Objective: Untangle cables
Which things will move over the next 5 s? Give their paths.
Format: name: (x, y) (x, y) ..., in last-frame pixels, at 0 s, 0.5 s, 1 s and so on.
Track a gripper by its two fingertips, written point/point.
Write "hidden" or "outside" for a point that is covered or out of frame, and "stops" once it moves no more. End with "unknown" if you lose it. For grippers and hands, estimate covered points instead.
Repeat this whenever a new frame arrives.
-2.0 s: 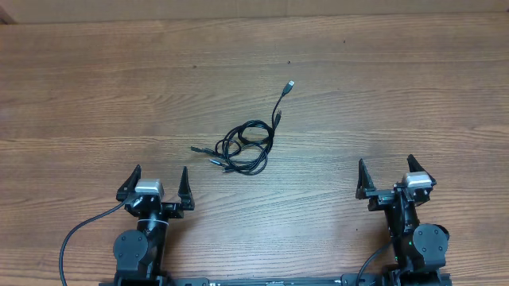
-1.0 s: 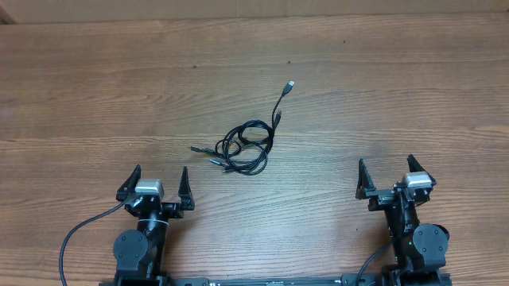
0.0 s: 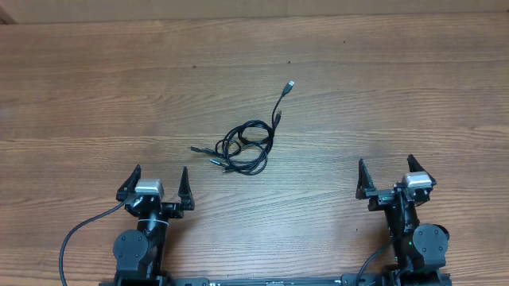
robot's left gripper: (142, 167)/(184, 168) (142, 167)/(184, 168) (144, 167)/(186, 168) (144, 169)/(187, 171) (151, 161)/(192, 165) (156, 157)/(195, 161) (158, 159)/(196, 164) (158, 159)/(197, 164) (162, 165)/(200, 171) (164, 160)/(201, 166) (164, 161)/(201, 167)

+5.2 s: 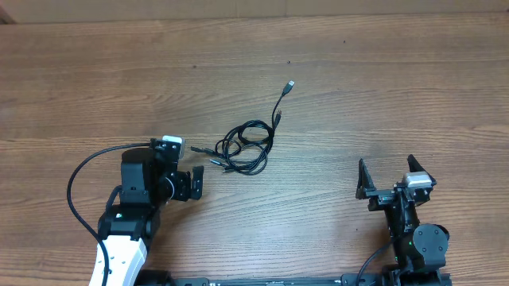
robot's left gripper: (164, 164)/(202, 170) (164, 177)/(201, 183) (164, 166)/(202, 171) (172, 171)/(208, 176) (173, 169)/(209, 174) (172, 171)/(209, 175) (189, 162)/(226, 169) (190, 142)/(228, 154) (194, 133)/(229, 145) (201, 129)/(232, 140) (203, 133)/(229, 147)

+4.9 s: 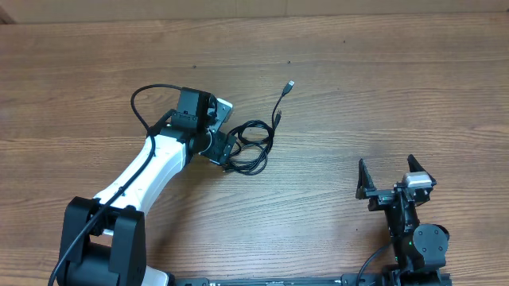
tangled black cable bundle: (248, 145) (248, 145) (248, 145) (248, 144) (249, 142) (254, 141) (265, 141) (277, 143) (282, 134) (282, 132) (283, 130)
robot's left gripper: (202, 133)/(230, 146) (204, 133)/(227, 147) (208, 139)/(227, 151) (212, 144)/(228, 154) (223, 146)/(223, 146) (232, 147)/(233, 147) (247, 146)/(247, 146) (263, 146)/(263, 146) (267, 137)/(267, 137) (274, 130)/(274, 130) (274, 130)/(274, 130)
robot's right gripper: (363, 161)/(407, 156) (363, 161)/(407, 156) (363, 161)/(407, 156) (363, 161)/(407, 156) (363, 161)/(407, 156) (363, 161)/(407, 156) (363, 161)/(407, 156) (358, 161)/(398, 152) (343, 190)/(366, 176) (336, 194)/(354, 179) (336, 194)/(354, 180)

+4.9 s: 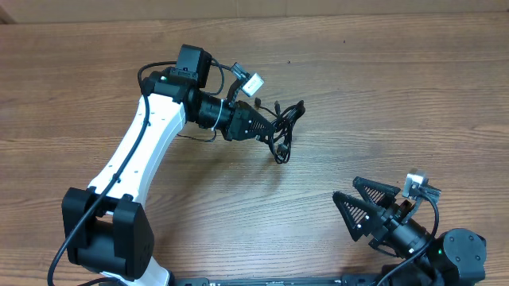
tangled black cable bundle: (283, 130) (283, 130) (283, 130) (283, 130) (283, 130) (283, 130) (283, 130) (283, 130) (285, 127) (294, 122) (305, 127)
robot's left gripper: (274, 130)/(274, 130) (274, 130)/(274, 130) (274, 130)/(274, 130) (274, 130)/(274, 130) (274, 130)/(274, 130) (274, 130)/(274, 130) (274, 130)/(274, 130) (274, 130)/(274, 130) (276, 127)/(276, 127) (280, 122)/(280, 122) (287, 125)/(287, 125)
robot's right gripper: (336, 194)/(354, 180) (336, 194)/(354, 180) (336, 194)/(354, 180) (336, 194)/(354, 180) (336, 194)/(354, 180) (337, 193)/(354, 179) (336, 174)/(344, 164) (315, 151)/(317, 148) stops

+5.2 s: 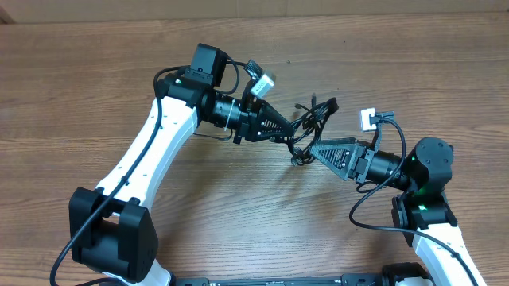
tangled black cable bundle: (309, 129) (313, 130) (313, 132) (314, 135) (316, 137) (314, 140) (308, 147) (300, 148) (289, 142) (275, 136) (280, 128)
robot's left gripper: (293, 130)/(293, 130) (295, 130)/(295, 130) (300, 134)/(300, 134) (308, 140)/(308, 140) (308, 139)/(308, 139) (305, 137)/(305, 137) (302, 137)/(302, 137) (303, 133)/(303, 133) (291, 111)/(291, 111) (279, 104)/(279, 104) (274, 102)/(274, 102)
robot's right gripper: (312, 149)/(314, 145) (313, 148)/(316, 139) (316, 139)/(320, 131) (318, 134)/(319, 132) (319, 135)/(319, 135) (322, 135)/(322, 135) (331, 134)/(331, 134) (337, 135)/(337, 135) (329, 126)/(339, 127) (324, 135)/(329, 132) (311, 144)/(316, 142)

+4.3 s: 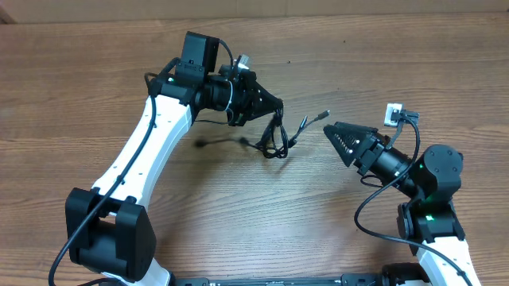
tangled black cable bundle: (274, 139) (278, 131) (283, 124) (285, 125) (285, 133) (283, 135) (278, 129) (266, 126) (242, 127) (237, 148) (220, 166)
robot's left gripper: (281, 105)/(281, 105) (277, 104)/(277, 104) (281, 86)/(281, 85) (282, 83)/(282, 83) (282, 88)/(282, 88) (288, 90)/(288, 90) (266, 87)/(266, 87) (219, 100)/(219, 100) (206, 121)/(206, 121) (199, 149)/(199, 149) (173, 168)/(173, 168)
robot's right gripper: (327, 129)/(335, 125) (318, 142)/(324, 138) (309, 144)/(315, 142) (309, 143)/(315, 142) (309, 144)/(315, 142) (309, 145)/(315, 142) (309, 146)/(315, 143) (309, 146)/(315, 143) (309, 146)/(315, 144) (309, 147)/(315, 146) (309, 150)/(317, 149)

